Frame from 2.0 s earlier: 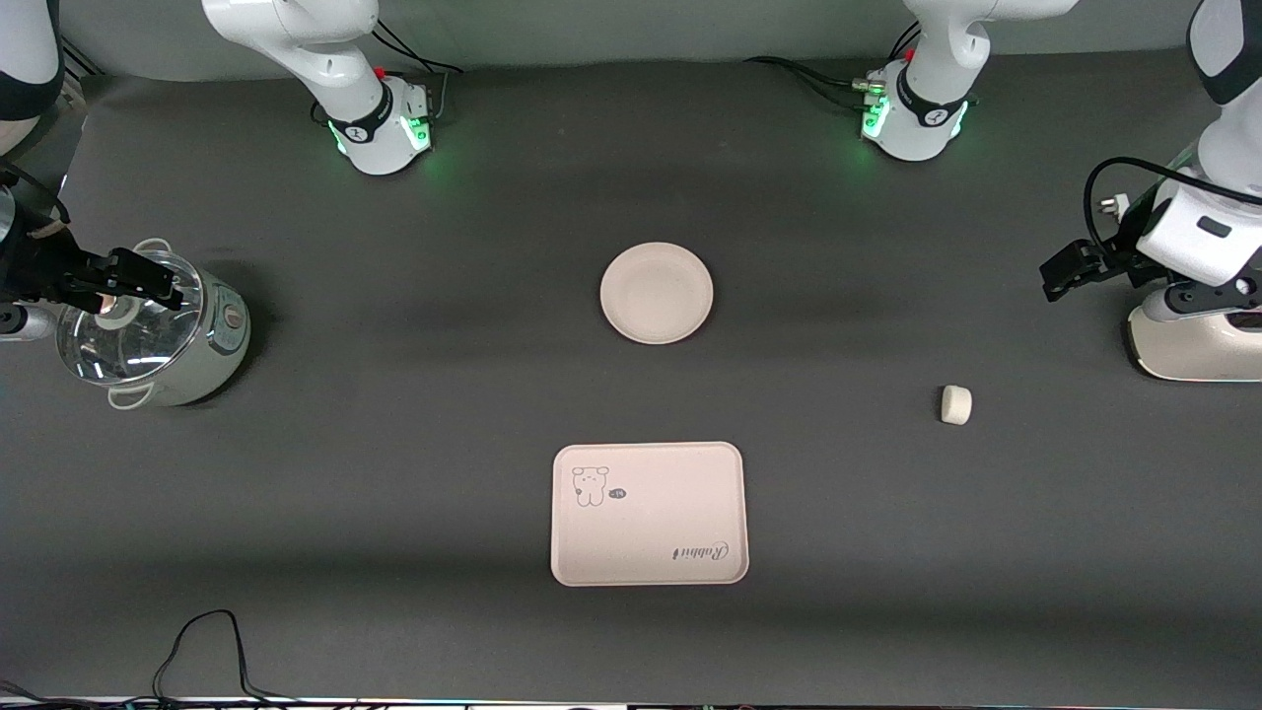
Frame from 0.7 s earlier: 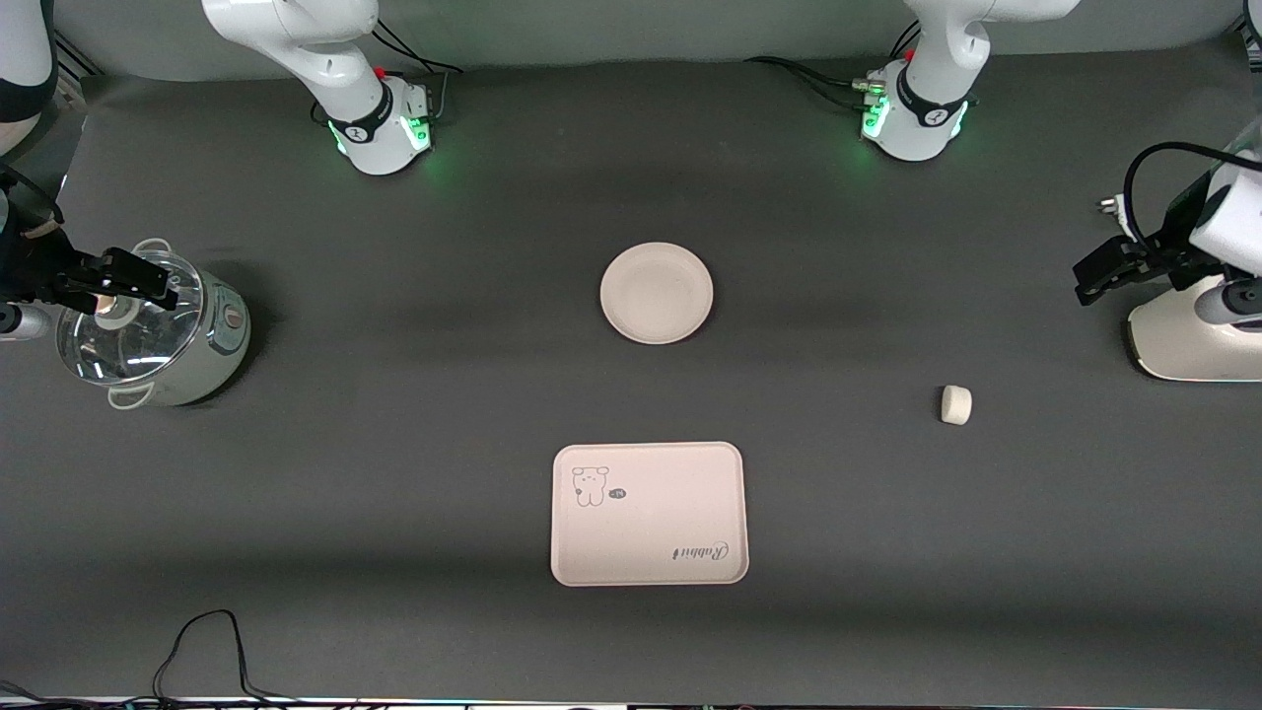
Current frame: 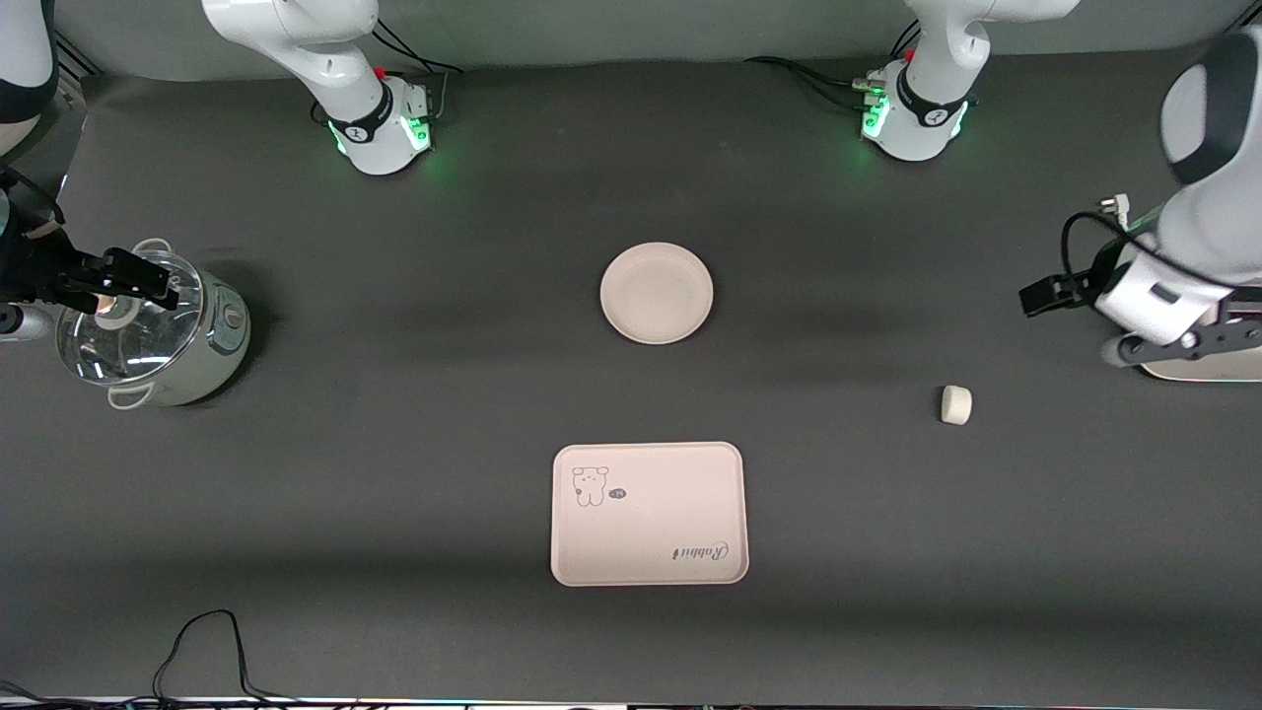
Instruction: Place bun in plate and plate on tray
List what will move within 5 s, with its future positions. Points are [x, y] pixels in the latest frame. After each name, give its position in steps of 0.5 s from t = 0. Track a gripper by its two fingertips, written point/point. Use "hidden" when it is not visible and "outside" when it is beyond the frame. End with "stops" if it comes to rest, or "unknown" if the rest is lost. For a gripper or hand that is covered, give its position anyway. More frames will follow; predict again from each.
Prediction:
small white bun: [956, 404] [956, 404] [956, 404] [956, 404] [962, 407] [995, 396] [1070, 323] [1047, 275] [891, 262] hidden hidden
robot's left gripper: [1032, 309]/[1108, 298] [973, 362]/[1035, 353] [935, 397]/[989, 390] [924, 400]/[975, 392] [937, 399]/[962, 396] [975, 397]/[1000, 393] [1062, 311]/[1093, 306] [1062, 258]/[1096, 252] [851, 251]/[882, 242] [682, 252]/[708, 244] [636, 266]/[659, 258]

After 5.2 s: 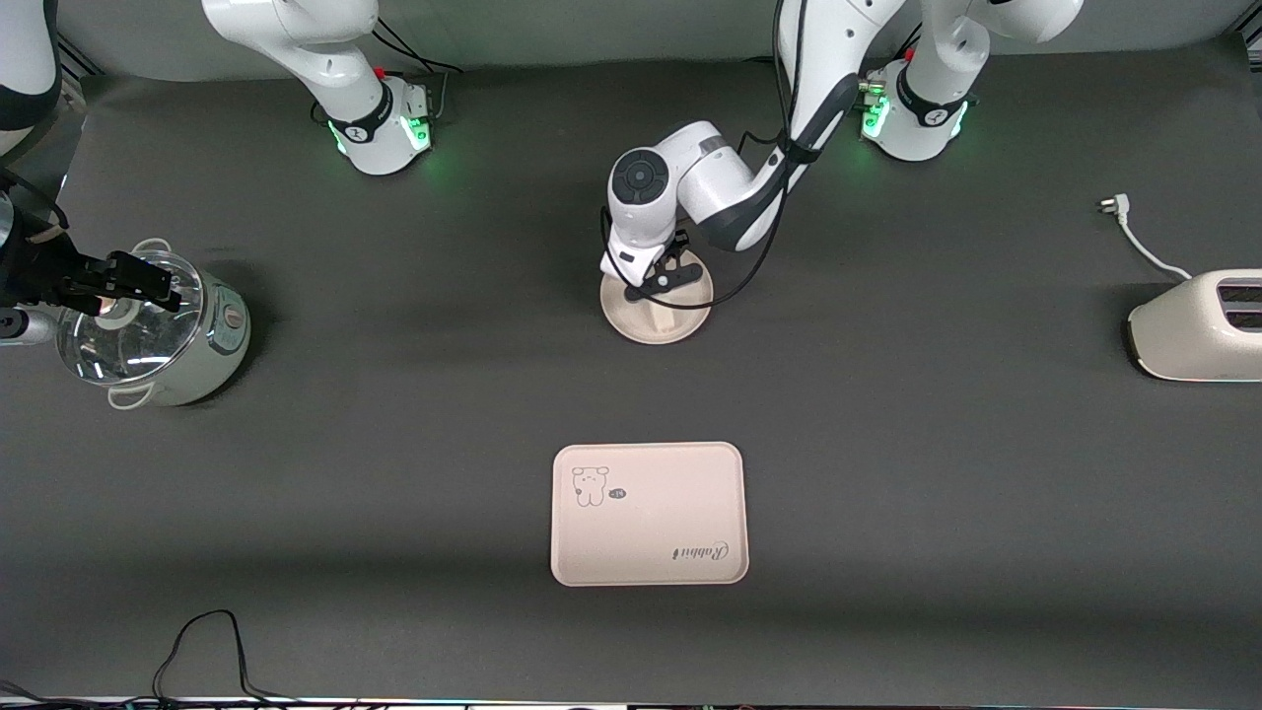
robot's left gripper: [637, 271]/[659, 263] [632, 276]/[665, 263] [660, 299]/[710, 274] [818, 327]/[881, 300] [976, 343]/[1047, 319] [1094, 310]/[1175, 291] [1092, 309]/[1174, 294] [1097, 308]/[1181, 294] [1104, 307]/[1190, 294] [1121, 307]/[1210, 293] [1127, 308]/[1215, 293]
robot's right gripper: [102, 308]/[175, 305] [103, 308]/[175, 305] [107, 308]/[179, 305] [203, 298]/[275, 284] [410, 225]/[480, 216] [532, 177]/[596, 162] [547, 228]/[605, 217] [574, 272]/[625, 263] [578, 300]/[625, 292] [580, 304]/[623, 297] [600, 305]/[608, 303]

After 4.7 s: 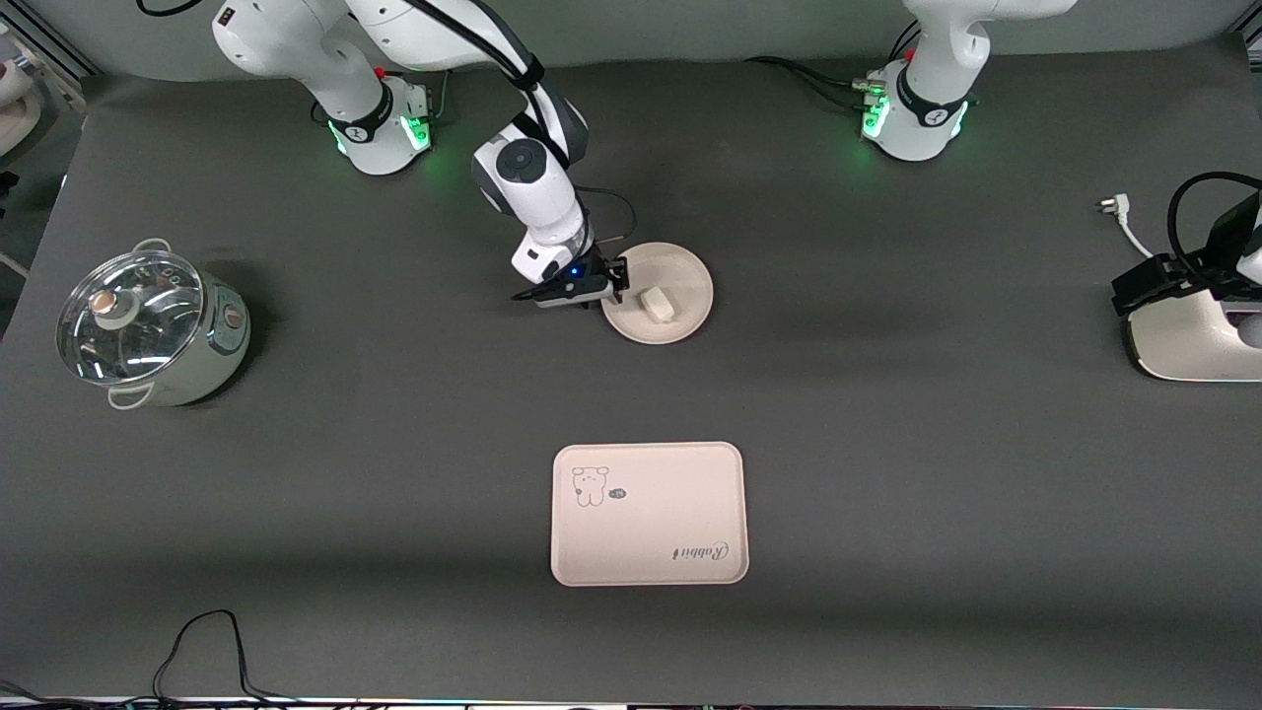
small white bun: [659, 308] [659, 309] [652, 322] [647, 312] [644, 396] [644, 483] [645, 521] stops
round white plate: [657, 292] [658, 296] [652, 304] [647, 291] [647, 371] [648, 459] [650, 500] stops
robot's left gripper: [1122, 307]/[1210, 293] [1130, 308]/[1219, 292] [1135, 308]/[1223, 292] [1135, 308]/[1223, 292] [1136, 309]/[1224, 292] [1132, 309]/[1219, 293] [1098, 308]/[1183, 296] [1094, 304]/[1178, 293] [1096, 305]/[1181, 293] stops
robot's right gripper: [586, 305]/[619, 300] [605, 303]/[606, 303] [598, 308]/[600, 308] [585, 291]/[587, 291] [585, 357]/[587, 357] [579, 466]/[581, 466] [590, 492]/[592, 492] [590, 495]/[594, 495] [573, 490]/[611, 497] [505, 437]/[561, 448] [294, 358]/[358, 361]

